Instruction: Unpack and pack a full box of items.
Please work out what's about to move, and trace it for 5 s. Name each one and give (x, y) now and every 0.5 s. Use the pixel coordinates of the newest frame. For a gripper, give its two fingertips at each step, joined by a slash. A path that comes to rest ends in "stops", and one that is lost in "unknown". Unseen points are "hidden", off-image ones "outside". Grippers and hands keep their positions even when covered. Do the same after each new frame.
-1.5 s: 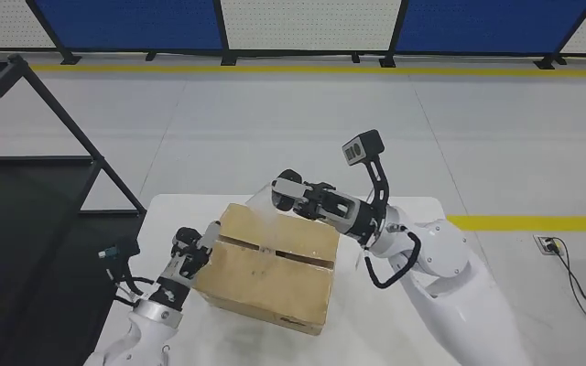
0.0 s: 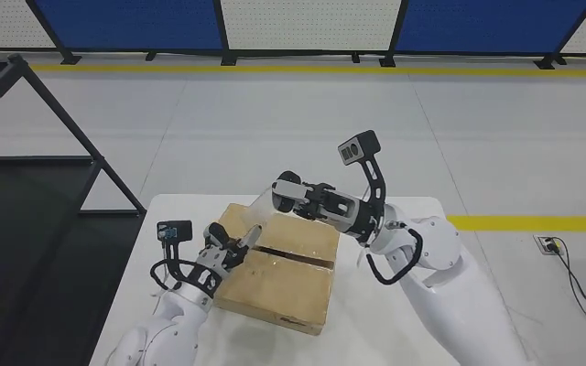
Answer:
clear tape strip: (258, 213) (270, 214) (282, 215) (275, 214) (271, 214) (272, 216) (269, 215) (269, 215) (269, 214) (265, 212) (265, 203)
left gripper: (259, 227)/(215, 228) (250, 220)/(209, 225) (241, 213)/(203, 222) (251, 220)/(215, 224) (260, 226)/(229, 225) (260, 228)/(233, 225) (263, 230)/(239, 227) (273, 236)/(251, 231) (278, 242)/(258, 236) (271, 237)/(254, 233) (252, 225)/(240, 223)
right gripper: (274, 186)/(277, 190) (278, 183)/(282, 188) (282, 181)/(287, 186) (281, 182)/(285, 187) (280, 183)/(284, 187) (280, 184)/(284, 188) (278, 185)/(282, 189) (277, 184)/(282, 189) (276, 184)/(281, 188) (276, 185)/(279, 190) (290, 179)/(293, 185)

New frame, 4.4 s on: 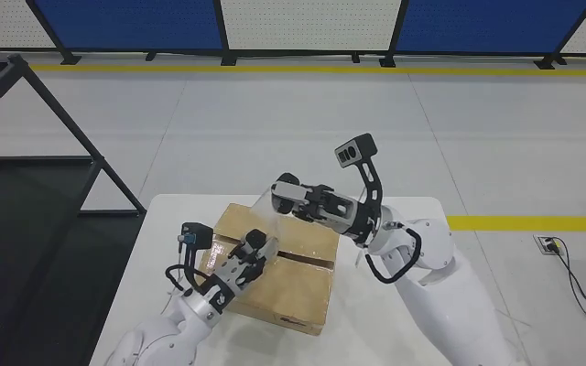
clear tape strip: (266, 213) (265, 205) (264, 197) (264, 188) (265, 186) (273, 183) (288, 192) (286, 214) (243, 214) (233, 211) (214, 210)
left gripper: (275, 240)/(257, 235) (256, 228)/(243, 225) (237, 215)/(229, 216) (219, 203)/(214, 206) (211, 201)/(213, 205) (204, 197)/(210, 205) (194, 197)/(201, 207) (179, 208)/(184, 215) (158, 230)/(160, 235) (166, 236)/(167, 241) (174, 252)/(175, 257)
right gripper: (273, 187)/(277, 191) (287, 181)/(291, 186) (302, 174)/(305, 180) (317, 168)/(319, 175) (323, 166)/(325, 173) (326, 165)/(327, 172) (321, 168)/(323, 174) (297, 174)/(300, 180) (247, 178)/(251, 182) (235, 178)/(239, 182) (211, 177)/(216, 182)

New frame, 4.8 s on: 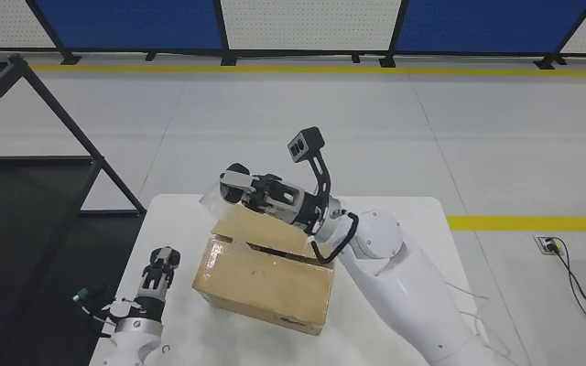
clear tape strip: (224, 210) (200, 210) (197, 209) (194, 209) (190, 210) (186, 212) (185, 211) (201, 215) (212, 222) (222, 223) (230, 230)
left gripper: (168, 248)/(168, 253) (185, 259)/(186, 263) (191, 261)/(191, 264) (191, 260)/(191, 264) (182, 257)/(183, 261) (173, 254)/(174, 258) (168, 251)/(171, 255) (168, 247)/(170, 252) (168, 232)/(179, 258) (150, 221)/(170, 251) (150, 221)/(170, 251)
right gripper: (222, 177)/(226, 181) (195, 178)/(200, 183) (190, 172)/(195, 176) (186, 168)/(190, 172) (180, 168)/(185, 173) (175, 169)/(180, 174) (176, 169)/(181, 174) (200, 180)/(204, 185) (224, 193)/(228, 199) (246, 212)/(250, 217) (263, 224)/(266, 230)

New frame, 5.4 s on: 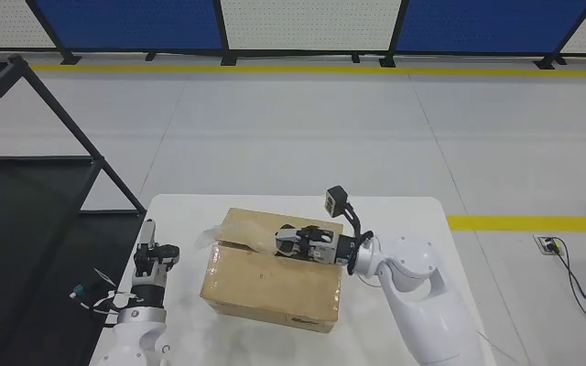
clear tape strip: (236, 236) (245, 240) (253, 244) (258, 247) (259, 249) stops
left gripper: (150, 221)/(170, 251) (170, 211)/(182, 242) (191, 202)/(193, 233) (205, 200)/(201, 232) (212, 205)/(205, 236) (215, 207)/(208, 237) stops
right gripper: (276, 234)/(279, 240) (286, 241)/(289, 247) (297, 249)/(299, 254) (303, 253)/(306, 259) (305, 254)/(308, 260) (324, 225)/(323, 246) (316, 228)/(309, 242) (260, 292)/(266, 293) (271, 278)/(285, 286) (280, 264)/(302, 279) (272, 281)/(299, 288)

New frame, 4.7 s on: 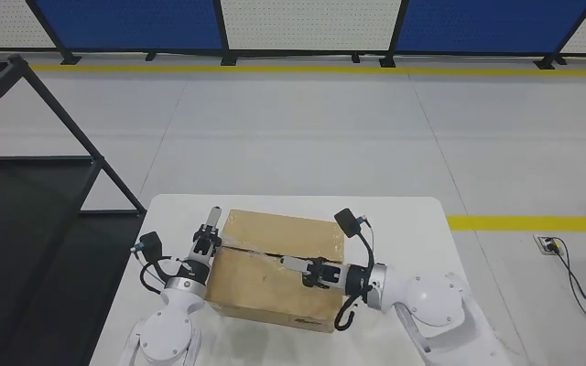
right gripper: (281, 261)/(306, 278) (266, 295)/(295, 295) (254, 289)/(278, 298) (239, 283)/(259, 296) (226, 272)/(250, 286) (234, 256)/(245, 275) (255, 239)/(256, 257) (279, 230)/(271, 246) (301, 229)/(292, 244) (301, 225)/(301, 239) (281, 208)/(292, 225)

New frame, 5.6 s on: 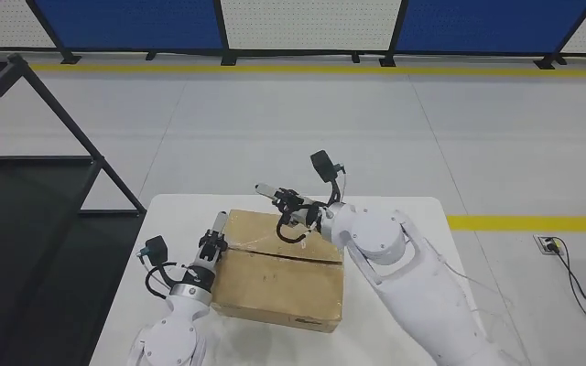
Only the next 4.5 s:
left gripper: (223, 213)/(217, 242) (224, 211)/(217, 240) (224, 208)/(218, 238) (189, 207)/(197, 232) (144, 206)/(170, 225) (115, 235)/(146, 263) (125, 232)/(153, 259) (127, 232)/(155, 259) (156, 225)/(176, 253) (184, 217)/(198, 247)
right gripper: (256, 188)/(281, 207) (261, 193)/(286, 213) (266, 198)/(290, 219) (259, 204)/(281, 226) (248, 211)/(269, 232) (227, 211)/(258, 229) (231, 195)/(263, 217) (232, 212)/(264, 226) (241, 217)/(261, 225) (250, 221)/(259, 224)

